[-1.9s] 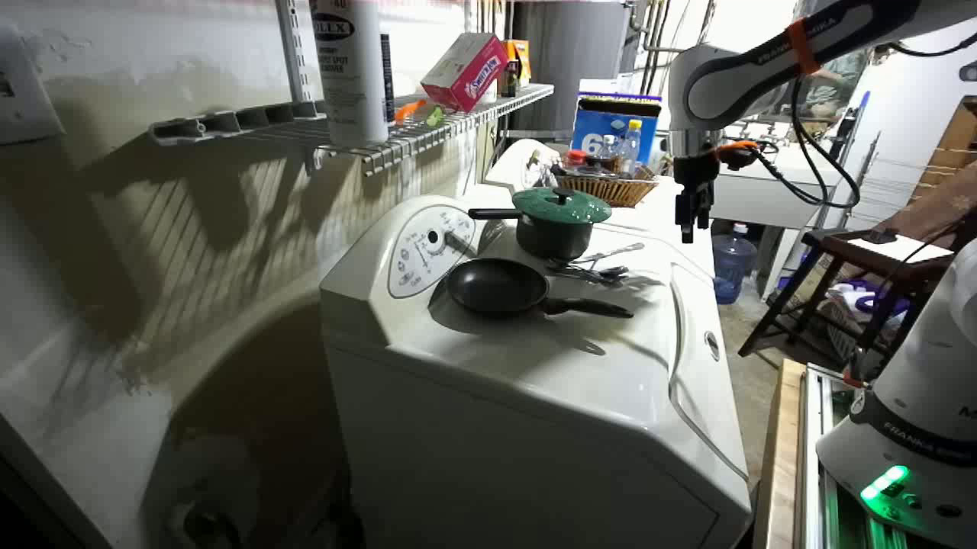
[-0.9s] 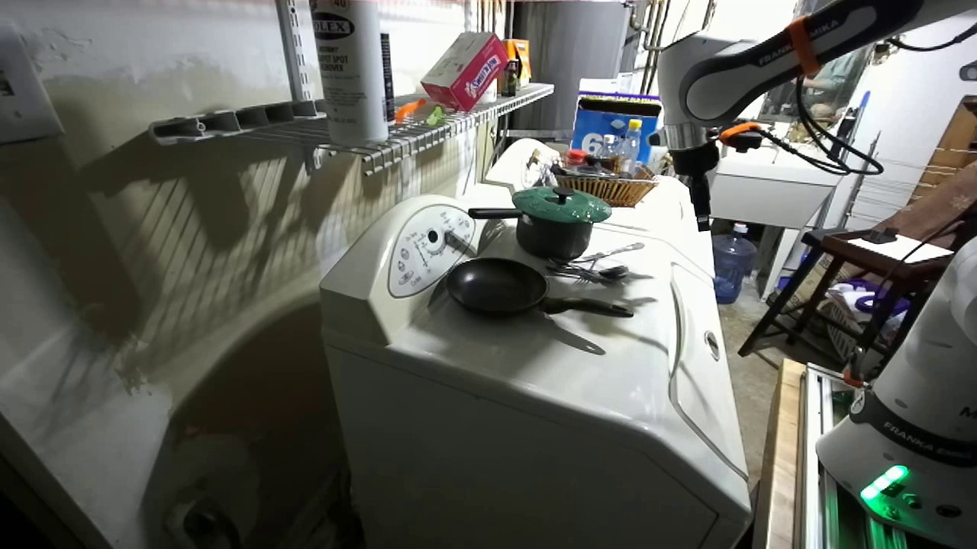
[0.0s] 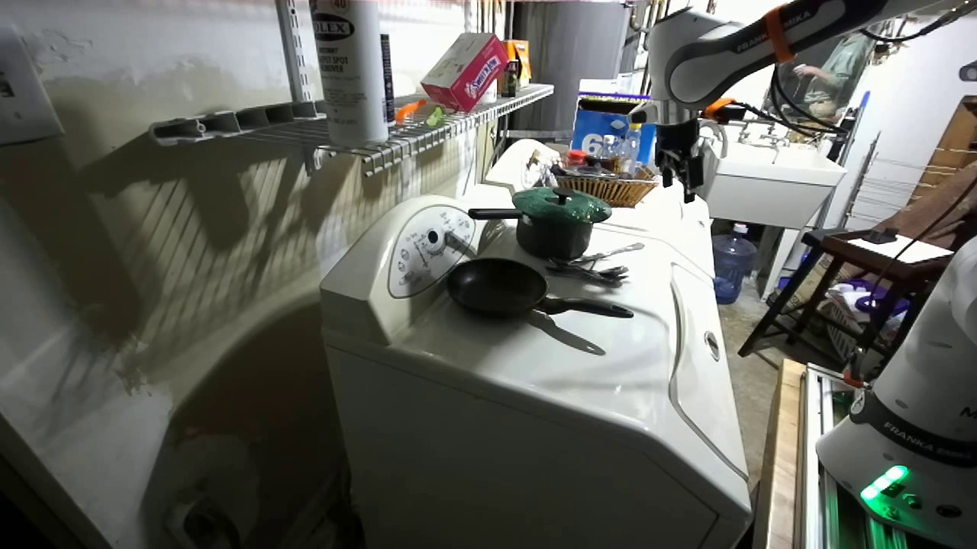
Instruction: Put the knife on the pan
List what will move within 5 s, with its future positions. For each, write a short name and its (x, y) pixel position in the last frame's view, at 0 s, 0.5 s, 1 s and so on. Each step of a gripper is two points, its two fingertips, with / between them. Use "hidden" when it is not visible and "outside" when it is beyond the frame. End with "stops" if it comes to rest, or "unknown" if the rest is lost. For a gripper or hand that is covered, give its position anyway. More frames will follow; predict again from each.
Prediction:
gripper: (669, 186)/(688, 201) (661, 191)/(687, 202) (655, 201)/(685, 211) (636, 217)/(665, 229) (617, 222)/(644, 234) (613, 225)/(640, 237) (612, 230)/(638, 241) (611, 243)/(633, 252) (618, 249)/(625, 252) (621, 251)/(625, 252) (633, 256)/(637, 257)

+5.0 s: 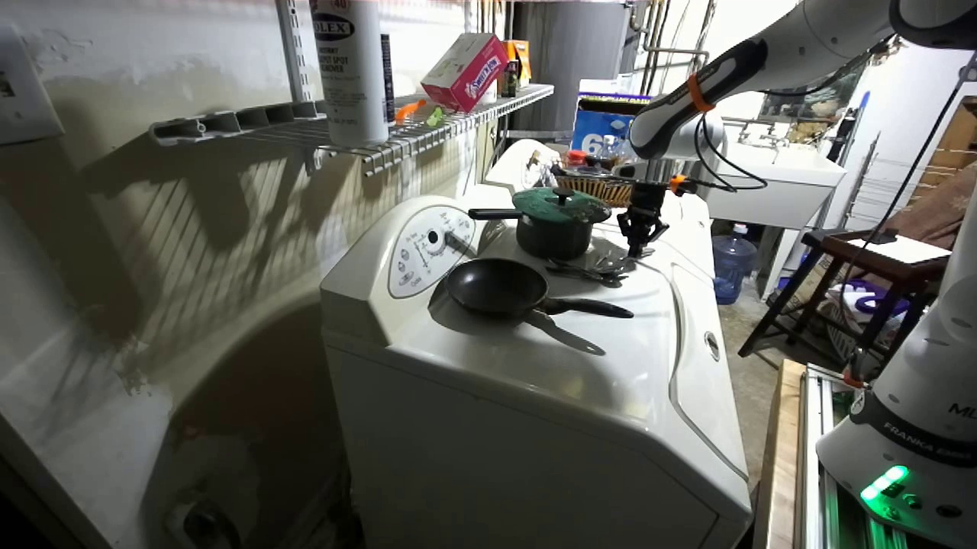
silver table knife: (621, 261) (629, 260) (612, 268) (594, 264) (588, 265) (558, 264) (546, 264) (534, 265) (526, 277) (520, 279) (517, 279)
gripper: (633, 256)/(637, 257) (641, 253)/(645, 255) (624, 264)/(628, 265) (607, 260)/(611, 261) (606, 260)/(611, 261) (576, 260)/(579, 262) (561, 259)/(563, 261) (553, 262)/(555, 265) (545, 271)/(546, 274) (539, 272)/(540, 275) (534, 271)/(541, 281)

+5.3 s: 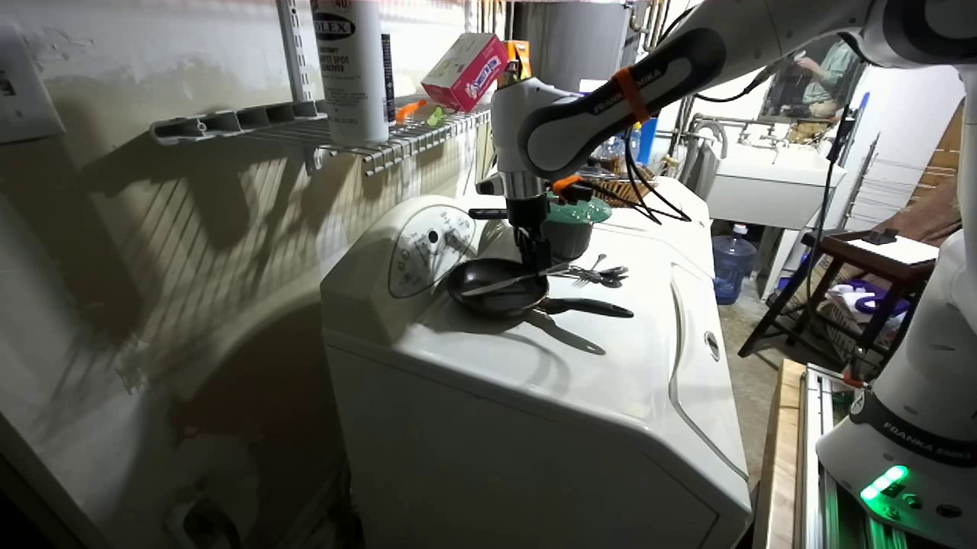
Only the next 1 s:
gripper: (529, 267)/(542, 282) (531, 242)/(543, 265) (580, 210)/(587, 230)

